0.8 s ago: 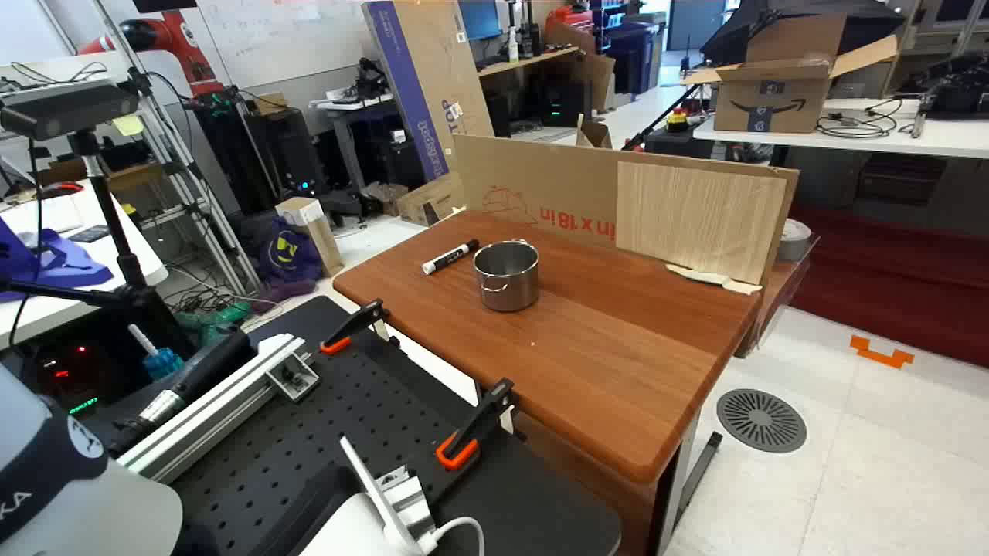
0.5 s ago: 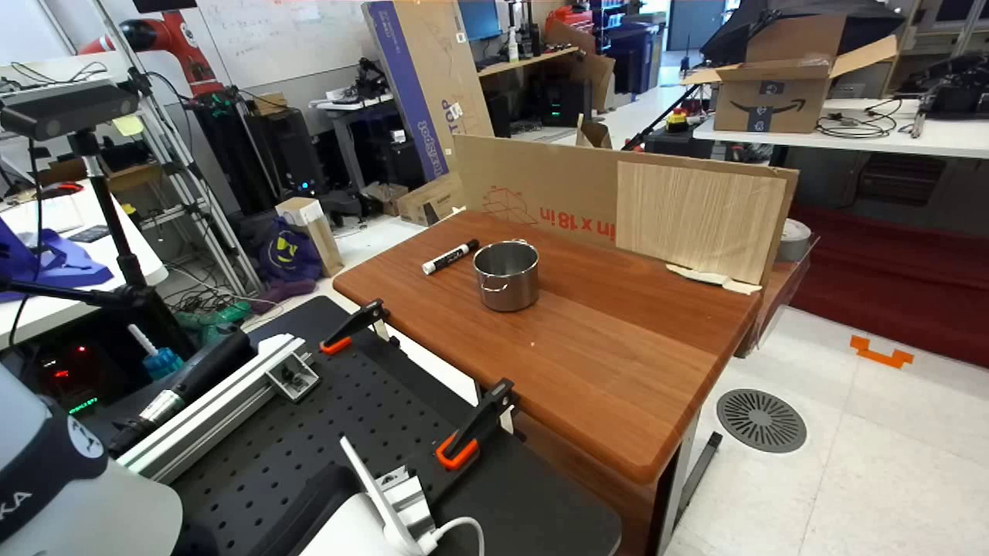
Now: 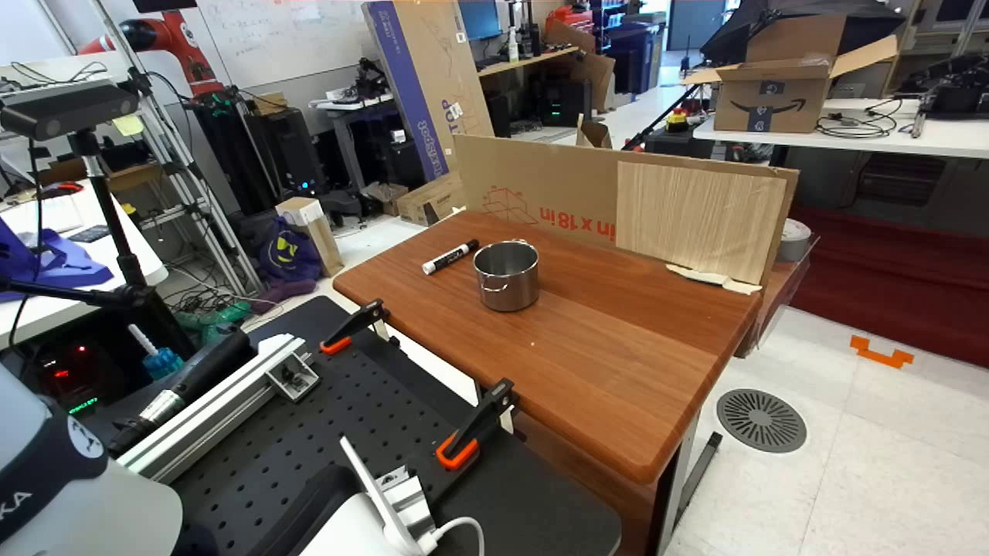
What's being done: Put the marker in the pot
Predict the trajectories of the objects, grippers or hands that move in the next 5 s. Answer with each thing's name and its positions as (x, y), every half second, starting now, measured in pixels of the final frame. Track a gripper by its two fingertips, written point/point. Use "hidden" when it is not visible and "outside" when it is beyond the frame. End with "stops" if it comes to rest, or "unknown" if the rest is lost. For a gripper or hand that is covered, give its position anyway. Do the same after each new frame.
gripper: outside outside outside outside (434, 76)/(383, 69) (450, 141)/(410, 129) (458, 182)/(425, 167) (464, 212)/(433, 199) (477, 232)/(448, 220) (480, 244)/(451, 233) (483, 253)/(463, 245)

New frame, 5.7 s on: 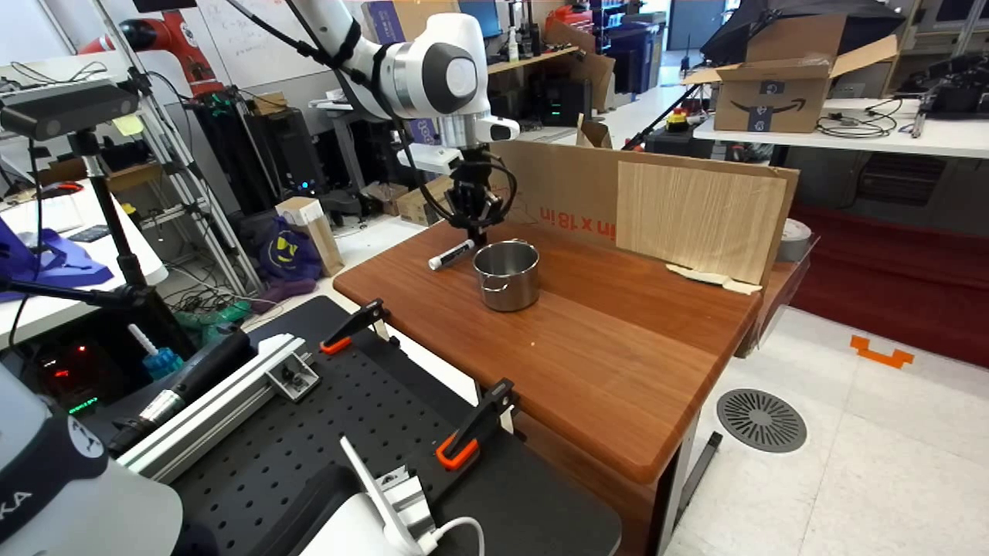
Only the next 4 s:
black and white marker: (456, 252) (474, 218) (492, 185) (510, 203) (514, 222) (510, 234) (508, 247) (511, 254) (518, 258)
gripper: (482, 244)/(476, 242) (499, 199)/(493, 197) (518, 160)/(511, 158) (540, 178)/(532, 177) (545, 191)/(536, 188) (538, 206)/(530, 203) (536, 226)/(527, 224) (542, 228)/(520, 222) (544, 216)/(504, 206)

